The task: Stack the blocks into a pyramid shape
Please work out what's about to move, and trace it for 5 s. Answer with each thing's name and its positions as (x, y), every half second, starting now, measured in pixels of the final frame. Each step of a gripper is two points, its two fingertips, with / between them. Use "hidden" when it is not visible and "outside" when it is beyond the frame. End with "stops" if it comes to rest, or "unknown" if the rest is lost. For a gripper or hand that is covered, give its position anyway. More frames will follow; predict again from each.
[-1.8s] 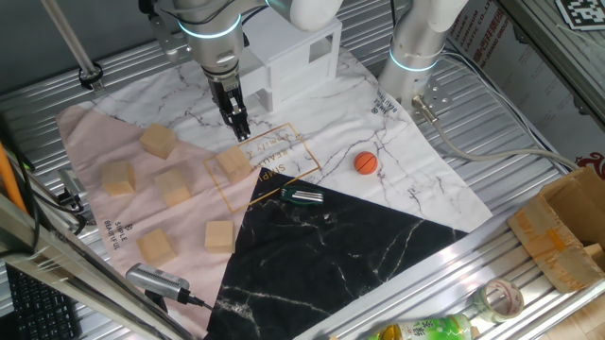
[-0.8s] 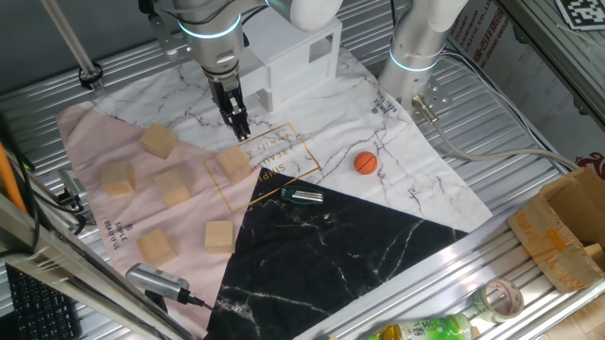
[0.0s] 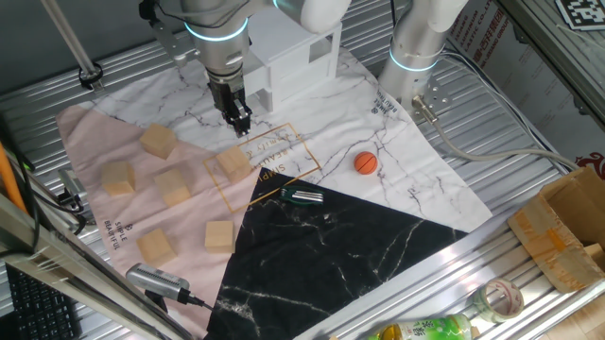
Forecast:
gripper: (241, 135)/(227, 117) (236, 130)/(231, 124) (234, 127)/(234, 127) (234, 127)/(234, 127) (234, 127)/(234, 127) (202, 127)/(202, 127) (165, 130)/(165, 130) (162, 128)/(162, 128) (155, 128)/(155, 128) (150, 128)/(150, 128) (150, 127)/(150, 127)

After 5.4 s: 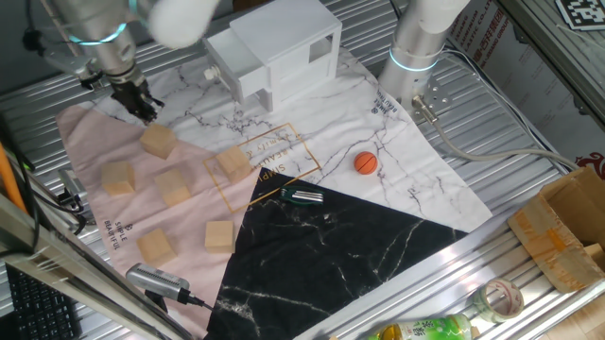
gripper: (153, 125)/(153, 125) (152, 125)/(151, 125) (158, 126)/(153, 124) (166, 129)/(145, 119) (172, 136)/(141, 120) (173, 136)/(142, 120) (174, 135)/(142, 120) (173, 135)/(142, 121) (172, 137)/(144, 119) stops

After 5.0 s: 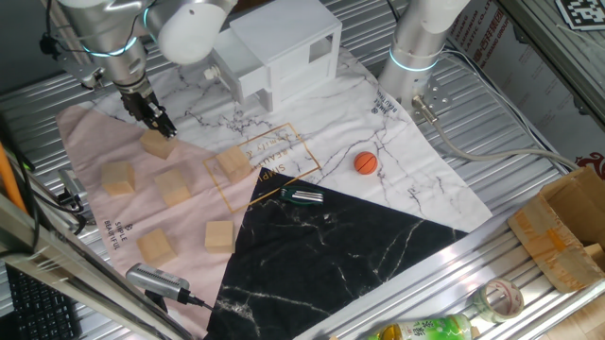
gripper: (171, 140)/(144, 121) (170, 143)/(142, 125) (172, 145)/(143, 128) (174, 146)/(145, 129) (174, 148)/(146, 132) (174, 149)/(148, 135) (172, 149)/(151, 137) (170, 149)/(153, 139) (169, 147)/(151, 138) (169, 149)/(150, 142) (170, 153)/(148, 150)

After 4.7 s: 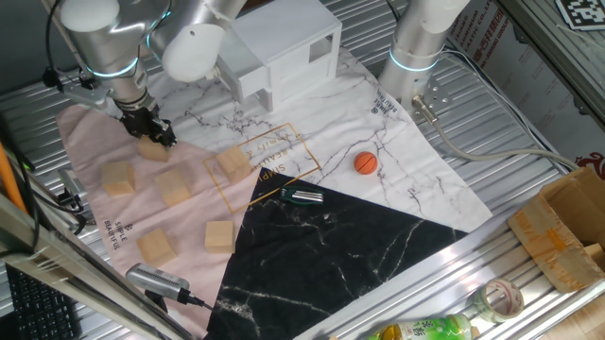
wooden block: (154, 144) (155, 151) (160, 157) (167, 163) (168, 165) stops
gripper: (169, 150)/(149, 145) (170, 154)/(148, 153) (176, 158)/(152, 160) (181, 163)/(157, 169) (181, 164)/(158, 170) (180, 165)/(157, 171) stops

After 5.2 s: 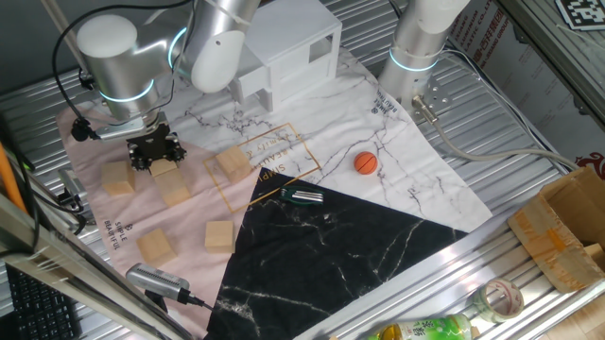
gripper: (177, 167)/(154, 174) (177, 167)/(154, 174) (177, 167)/(154, 174) (177, 167)/(154, 174) (180, 166)/(150, 174) (177, 164)/(147, 172) (173, 160)/(142, 169) (169, 157)/(137, 166) (155, 164)/(123, 172) (146, 172)/(117, 179) (140, 173)/(116, 179)

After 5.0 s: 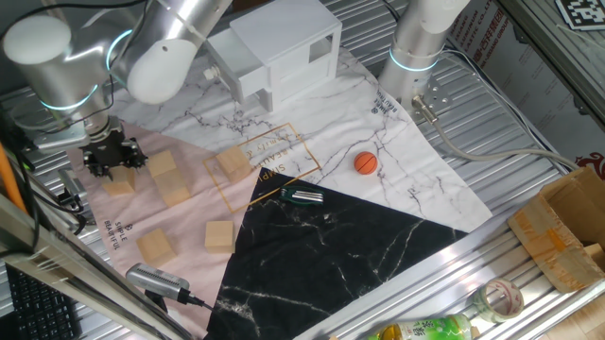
gripper: (140, 173)/(116, 179) (144, 172)/(113, 177) (144, 173)/(112, 177) (144, 171)/(112, 175) (145, 172)/(112, 174) (143, 174)/(112, 172) (143, 175)/(111, 173) (142, 175)/(110, 173) (141, 176)/(110, 174) (138, 178)/(106, 176) (136, 177)/(104, 175)

